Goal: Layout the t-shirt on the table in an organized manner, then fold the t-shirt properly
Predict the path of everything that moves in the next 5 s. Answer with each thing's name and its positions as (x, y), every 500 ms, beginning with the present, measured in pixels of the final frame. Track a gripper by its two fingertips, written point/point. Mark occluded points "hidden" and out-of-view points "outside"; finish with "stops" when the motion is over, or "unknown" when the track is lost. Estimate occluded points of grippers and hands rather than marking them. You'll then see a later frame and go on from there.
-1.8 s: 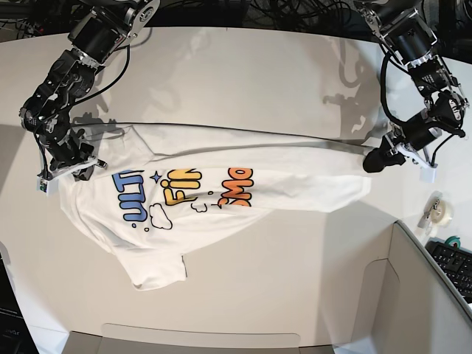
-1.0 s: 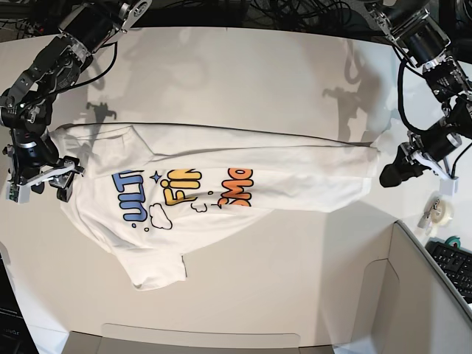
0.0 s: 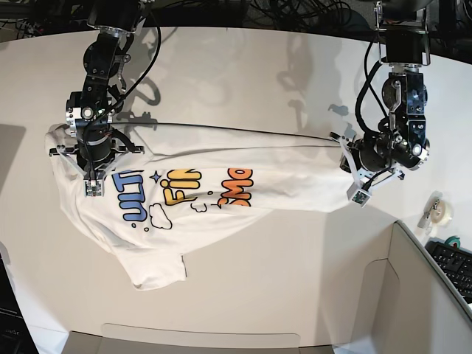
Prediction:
white printed t-shirt: (188, 189) (187, 190) (186, 191) (183, 169) (182, 148) (181, 133) (181, 133) (181, 133) (181, 133) (180, 129) (180, 112)
robot's left gripper: (341, 166)/(340, 165) (338, 161)/(338, 161) (340, 159)/(339, 158) (333, 123)/(332, 123) (357, 92)/(357, 91) (361, 77)/(360, 77) (351, 120)/(350, 120) (352, 109)/(352, 109) (350, 100)/(350, 100) (348, 90)/(348, 90) (346, 68)/(345, 68)
robot's right gripper: (101, 170)/(101, 170) (93, 159)/(93, 159) (88, 151)/(88, 151) (84, 129)/(84, 129) (72, 96)/(72, 96) (71, 88)/(71, 88) (72, 91)/(72, 91) (72, 91)/(72, 91) (72, 89)/(72, 89) (75, 85)/(75, 85) (76, 64)/(76, 64)

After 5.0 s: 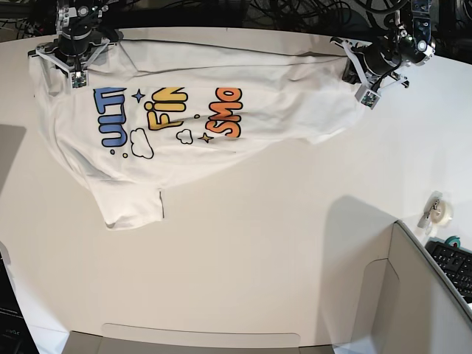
white printed t-shirt: (180, 112) (184, 104) (186, 102) (187, 102) (186, 103) (185, 105) (185, 104) (184, 104) (183, 104) (186, 109) (192, 116)
robot's left gripper: (346, 68)/(345, 68) (360, 64)/(359, 64) (383, 78)/(374, 74) (391, 154)/(376, 149) (348, 137)/(336, 134) (340, 135)/(328, 131) (331, 131)/(320, 126) (324, 133)/(313, 129) (316, 121)/(306, 116) (326, 138)/(325, 138) (360, 155)/(359, 155)
robot's right gripper: (76, 64)/(76, 64) (73, 65)/(73, 65) (71, 71)/(71, 71) (141, 87)/(141, 87) (136, 79)/(136, 79) (136, 84)/(136, 84) stops

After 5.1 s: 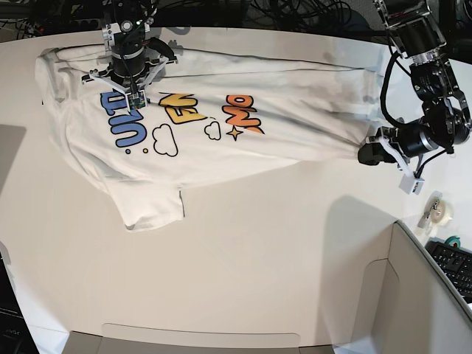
white printed t-shirt: (193, 117) (191, 117) (190, 114) (189, 112) (189, 112) (187, 113) (186, 115) (186, 115) (186, 115) (184, 112) (182, 108)
robot's left gripper: (363, 158)/(362, 158) (365, 151)/(352, 153) (413, 145)/(403, 149) (372, 136)/(371, 136) (359, 115)/(359, 115) (351, 110)/(350, 110) (351, 98)/(350, 98) (352, 97)/(351, 96) (352, 109)/(352, 108) (351, 117)/(350, 117) (342, 134)/(342, 134)
robot's right gripper: (135, 87)/(135, 87) (136, 87)/(136, 87) (136, 117)/(136, 117) (147, 168)/(147, 168) (194, 171)/(194, 171) (211, 159)/(211, 159) (196, 174)/(196, 174) (178, 172)/(178, 172) (206, 136)/(206, 136) (194, 102)/(194, 102) (210, 138)/(210, 138)

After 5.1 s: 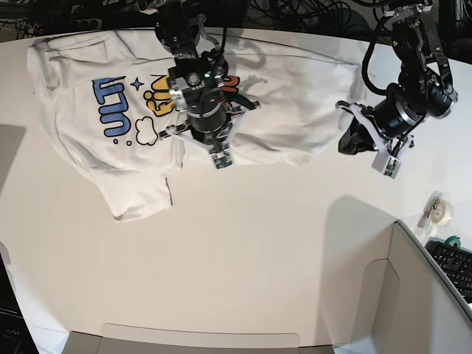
robot's left gripper: (342, 148)/(342, 148) (318, 164)/(317, 164) (293, 161)/(292, 161) (283, 161)/(282, 160) (294, 161)/(293, 160) (292, 157)/(291, 156) (328, 170)/(327, 170) (366, 186)/(365, 186) (365, 185)/(364, 185) (353, 184)/(352, 183) (328, 178)/(327, 177)
robot's right gripper: (222, 134)/(222, 134) (234, 114)/(234, 114) (233, 111)/(233, 111) (233, 111)/(233, 111) (233, 111)/(233, 111) (233, 111)/(233, 111) (233, 111)/(233, 111) (233, 112)/(233, 112) (229, 146)/(229, 146) (160, 193)/(160, 193) (120, 153)/(120, 153)

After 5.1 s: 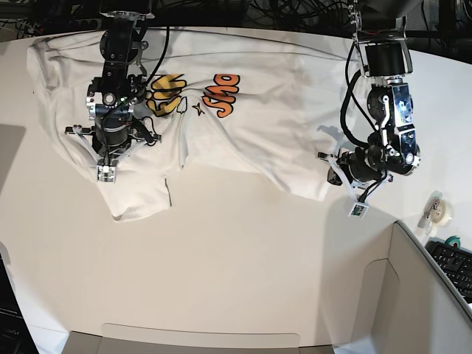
white printed t-shirt: (187, 111) (187, 112) (189, 114) (195, 123) stops
robot's left gripper: (326, 179)/(325, 179) (302, 173)/(301, 172) (308, 180)/(307, 179) (334, 178)/(333, 177) (338, 176)/(338, 175) (343, 178)/(334, 175) stops
robot's right gripper: (115, 151)/(115, 151) (86, 150)/(86, 150) (86, 148)/(86, 148) (79, 150)/(79, 150) (78, 151)/(78, 151) (73, 182)/(61, 179) (74, 180)/(61, 177) (68, 179)/(57, 175) (85, 181)/(75, 177) (87, 180)/(76, 176) (97, 178)/(86, 175)

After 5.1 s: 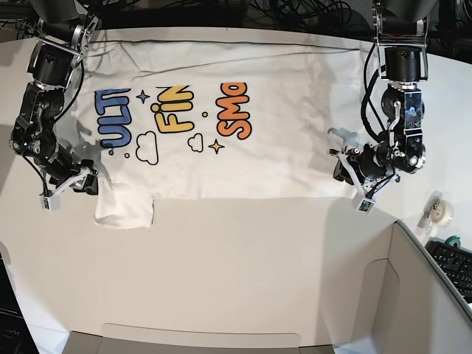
robot's left gripper: (343, 178)/(334, 175) (343, 178)/(334, 175) (378, 190)/(368, 189) (381, 192)/(369, 194) (378, 187)/(366, 191) (376, 183)/(364, 187) (366, 182)/(354, 187) (355, 186)/(343, 193) (348, 185)/(348, 185) (359, 189)/(359, 189) (360, 181)/(359, 181)
robot's right gripper: (105, 178)/(94, 176) (106, 175)/(106, 175) (103, 175)/(103, 175) (78, 166)/(78, 166) (76, 163)/(76, 163) (78, 165)/(78, 165) (78, 164)/(78, 164) (81, 165)/(81, 165) (82, 166)/(82, 166) (74, 175)/(74, 175) (77, 166)/(69, 165)

